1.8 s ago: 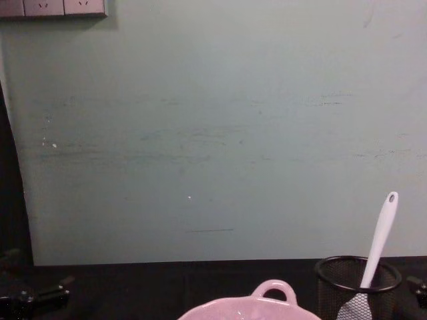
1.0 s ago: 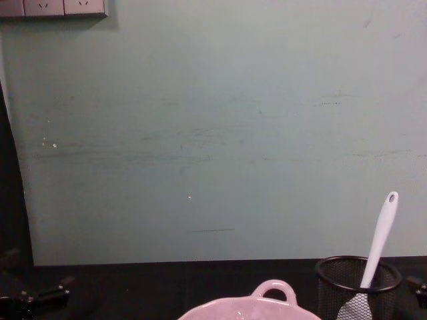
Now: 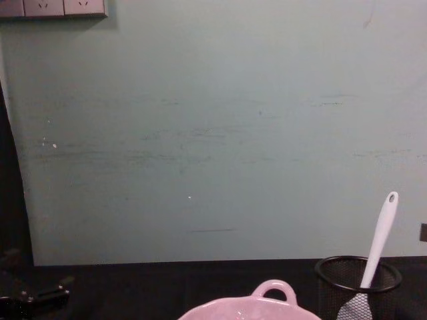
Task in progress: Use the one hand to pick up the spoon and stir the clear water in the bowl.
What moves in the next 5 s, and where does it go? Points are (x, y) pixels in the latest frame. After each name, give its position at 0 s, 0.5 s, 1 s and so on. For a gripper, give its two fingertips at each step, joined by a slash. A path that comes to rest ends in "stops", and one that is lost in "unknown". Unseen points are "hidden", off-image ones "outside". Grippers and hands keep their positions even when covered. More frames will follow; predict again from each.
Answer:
white silicone spatula: (370, 272) (370, 272) (370, 272) (370, 272) (370, 271) (367, 224) (362, 165) (340, 125) (295, 199) (282, 255) (250, 277)
robot's right gripper: (424, 233)/outside (381, 216)/(418, 233) (363, 214)/(401, 230) (368, 216)/(396, 228) (379, 220)/(389, 224) (385, 206)/(391, 208) (395, 115)/(401, 115) (341, 57)/(347, 56) (281, 143)/(287, 140) (282, 207)/(287, 202) (251, 233)/(256, 230)

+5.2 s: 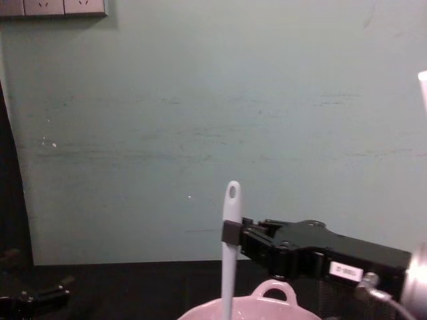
white silicone spatula: (228, 281) (247, 267) (249, 280) (253, 287) (259, 283) (265, 279) (247, 280) (236, 264) (250, 275) (236, 289) (257, 267)
robot's right gripper: (227, 228)/(233, 225) (236, 217)/(242, 213) (276, 224)/(282, 220) (224, 230)/(230, 227) (208, 219)/(215, 215) (270, 208)/(276, 205) (221, 233)/(228, 229) (212, 217)/(219, 213) (278, 215)/(284, 211) (229, 236)/(236, 233) (239, 216)/(246, 213)

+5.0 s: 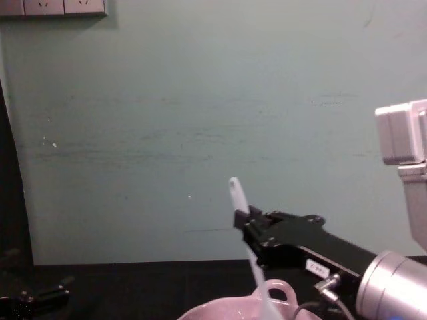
white silicone spatula: (257, 267) (292, 269) (301, 259) (260, 247) (254, 251) (263, 266) (237, 275) (230, 260) (265, 256) (270, 268) (251, 263)
robot's right gripper: (239, 216)/(246, 213) (286, 214)/(292, 211) (309, 205)/(315, 202) (256, 184)/(263, 181) (243, 201)/(250, 197) (265, 209)/(272, 205) (224, 222)/(232, 219) (217, 206)/(224, 202) (267, 197)/(273, 193) (249, 220)/(256, 217) (214, 218)/(222, 215)

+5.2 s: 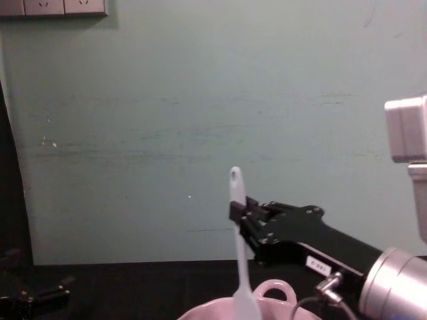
white silicone spatula: (243, 261) (250, 261) (257, 261) (264, 261) (256, 277) (230, 272) (267, 257) (257, 277) (231, 277) (223, 275) (219, 275)
robot's right gripper: (234, 208)/(241, 204) (266, 210)/(273, 206) (209, 225)/(216, 222) (255, 211)/(261, 208) (251, 230)/(258, 227) (209, 215)/(217, 212) (258, 204)/(265, 201) (257, 223)/(264, 220) (211, 224)/(218, 221) (247, 216)/(254, 213) (240, 221)/(247, 217)

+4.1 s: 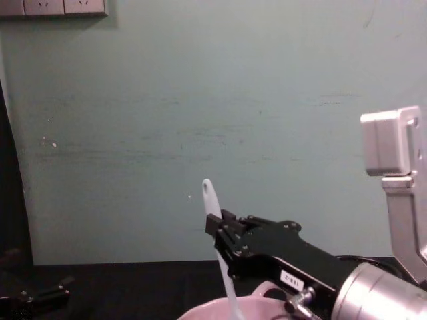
white silicone spatula: (226, 275) (222, 275) (219, 275) (227, 273) (271, 268) (249, 288) (219, 288) (245, 273) (279, 272) (298, 275) (314, 279)
robot's right gripper: (212, 220)/(220, 217) (255, 219)/(263, 215) (227, 223)/(234, 220) (211, 217)/(218, 214) (264, 216)/(270, 213) (226, 238)/(233, 235) (192, 235)/(199, 232) (224, 221)/(231, 218) (261, 213)/(268, 210) (297, 212)/(303, 209) (327, 224)/(333, 220)

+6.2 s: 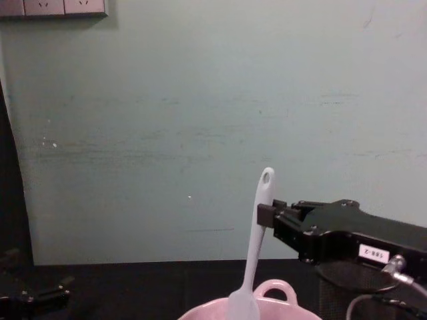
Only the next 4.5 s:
white silicone spatula: (251, 265) (260, 281) (264, 274) (268, 261) (257, 263) (246, 265) (277, 218) (328, 157) (378, 158) (372, 200)
robot's right gripper: (262, 212)/(268, 208) (275, 228)/(281, 223) (241, 220)/(247, 217) (260, 213)/(267, 209) (259, 239)/(265, 235) (245, 212)/(251, 210) (279, 158)/(285, 156) (338, 87)/(343, 88) (395, 93)/(400, 95) (391, 138)/(396, 140)

